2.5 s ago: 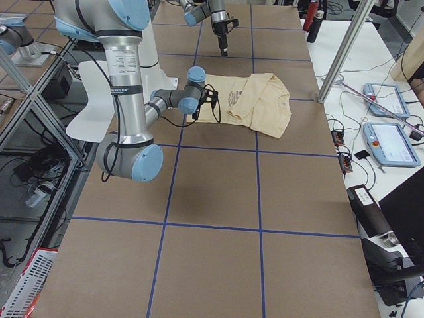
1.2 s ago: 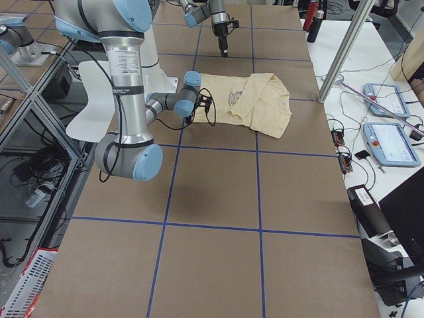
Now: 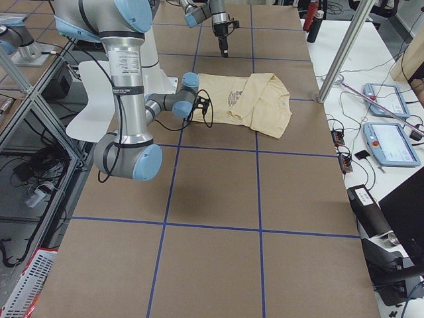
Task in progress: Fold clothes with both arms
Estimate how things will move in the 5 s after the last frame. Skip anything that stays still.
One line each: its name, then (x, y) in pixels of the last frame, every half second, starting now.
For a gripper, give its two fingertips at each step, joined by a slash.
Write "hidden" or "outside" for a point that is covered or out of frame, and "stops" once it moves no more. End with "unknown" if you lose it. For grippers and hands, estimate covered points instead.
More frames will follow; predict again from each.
robot's left gripper: (224, 58)/(226, 59) (224, 58)/(226, 59) (223, 58)/(225, 60) (212, 65)/(214, 69) (204, 69)/(206, 73) (201, 70)/(203, 75) (199, 71)/(200, 76) (199, 72)/(200, 77) stops
robot's right gripper: (189, 119)/(188, 122) (188, 118)/(188, 118) (189, 114)/(189, 115) (191, 110)/(191, 110) (193, 109)/(193, 109) stops

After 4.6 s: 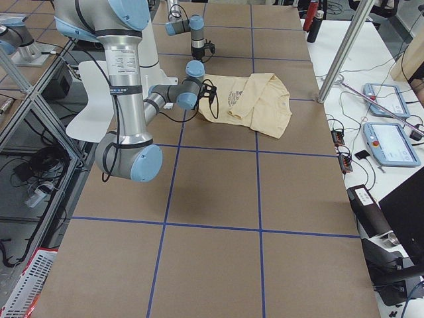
pale yellow T-shirt: (244, 102) (244, 102) (244, 102) (244, 102) (244, 102) (244, 102) (240, 101) (237, 101) (233, 100) stops
robot's left gripper: (200, 74)/(201, 77) (200, 75)/(201, 77) (200, 74)/(201, 77) (200, 75)/(201, 77) (200, 75)/(201, 77) (201, 76)/(201, 76) (201, 74)/(201, 74) (200, 66)/(200, 67) (191, 63)/(191, 63) (182, 62)/(182, 62) (196, 58)/(196, 58)
robot's right gripper: (196, 107)/(196, 108) (196, 107)/(196, 107) (196, 107)/(196, 107) (196, 107)/(196, 107) (196, 107)/(196, 107) (196, 107)/(196, 107) (196, 107)/(196, 107) (193, 104)/(192, 104) (178, 106)/(178, 106) (171, 105)/(171, 105) (192, 103)/(192, 103)

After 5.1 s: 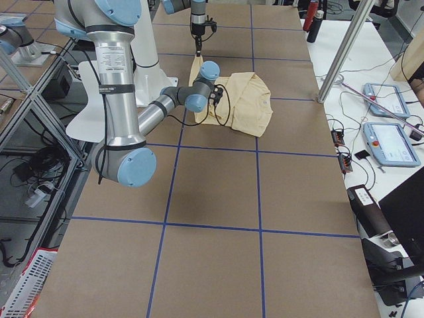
pale yellow T-shirt: (233, 101) (237, 101) (240, 101) (240, 100) (240, 99) (240, 100) (240, 100) (241, 101) stops
robot's left gripper: (203, 55)/(203, 56) (223, 51)/(223, 51) (229, 55)/(229, 55) (227, 49)/(227, 49) (224, 45)/(224, 45) (223, 46)/(223, 46) (224, 47)/(224, 48) (227, 53)/(227, 53) (230, 54)/(230, 54) (235, 56)/(235, 56) (242, 61)/(242, 61)
robot's right gripper: (199, 103)/(198, 103) (220, 103)/(220, 103) (228, 103)/(227, 103) (228, 101)/(228, 102) (219, 94)/(219, 94) (214, 91)/(214, 91) (223, 95)/(223, 95) (229, 98)/(229, 98) (236, 99)/(236, 99) (243, 101)/(243, 101) (248, 105)/(248, 105)

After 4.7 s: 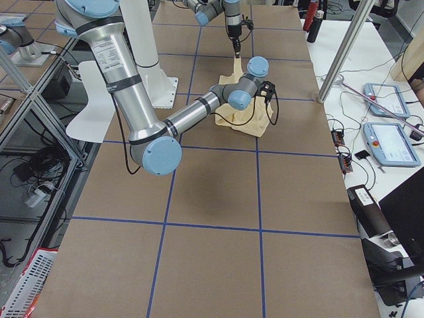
robot's left gripper: (237, 58)/(237, 58) (245, 63)/(246, 63) (253, 70)/(253, 70) (258, 77)/(258, 77) (261, 77)/(261, 77) (261, 76)/(261, 76) (262, 76)/(262, 76) (261, 73)/(263, 76) (260, 65)/(262, 68) (258, 60)/(261, 63) (258, 60)/(261, 62)
robot's right gripper: (245, 103)/(245, 103) (250, 106)/(250, 106) (254, 108)/(254, 108) (260, 114)/(260, 115) (261, 120)/(261, 120) (261, 121)/(261, 121) (262, 118)/(262, 118) (265, 115)/(263, 123) (265, 104)/(262, 118) (246, 104)/(242, 119) (232, 109)/(227, 122)

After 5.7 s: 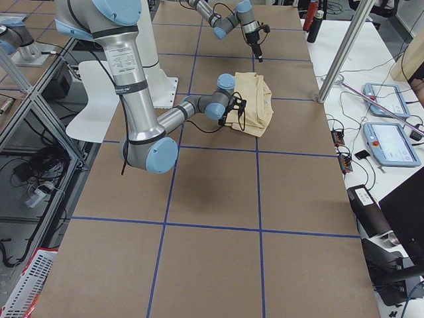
pale yellow T-shirt: (246, 103) (246, 103) (246, 103) (246, 103) (246, 103) (246, 103) (246, 103) (241, 103) (233, 102) (225, 101) (218, 100)
robot's right gripper: (228, 112)/(223, 125) (227, 113)/(222, 124) (226, 114)/(222, 124) (226, 114)/(221, 124) (225, 114)/(221, 124) (225, 115)/(221, 125) (224, 118)/(222, 121) (224, 118)/(224, 118) (217, 110)/(217, 110) (198, 101)/(198, 101) (183, 90)/(182, 90)

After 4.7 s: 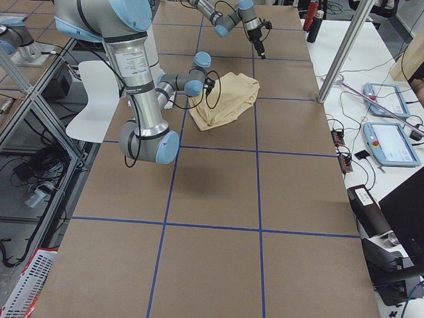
pale yellow T-shirt: (221, 101) (215, 100) (211, 99) stops
robot's left gripper: (260, 57)/(263, 60) (261, 56)/(264, 59) (260, 57)/(263, 59) (254, 59)/(257, 62) (242, 66)/(246, 69) (236, 68)/(240, 73) (230, 71)/(233, 76) (228, 71)/(231, 78) (228, 72)/(231, 78) stops
robot's right gripper: (190, 95)/(190, 96) (180, 88)/(179, 88) (192, 82)/(186, 91) (223, 80)/(215, 92) (235, 84)/(229, 97) (236, 88)/(230, 101) stops

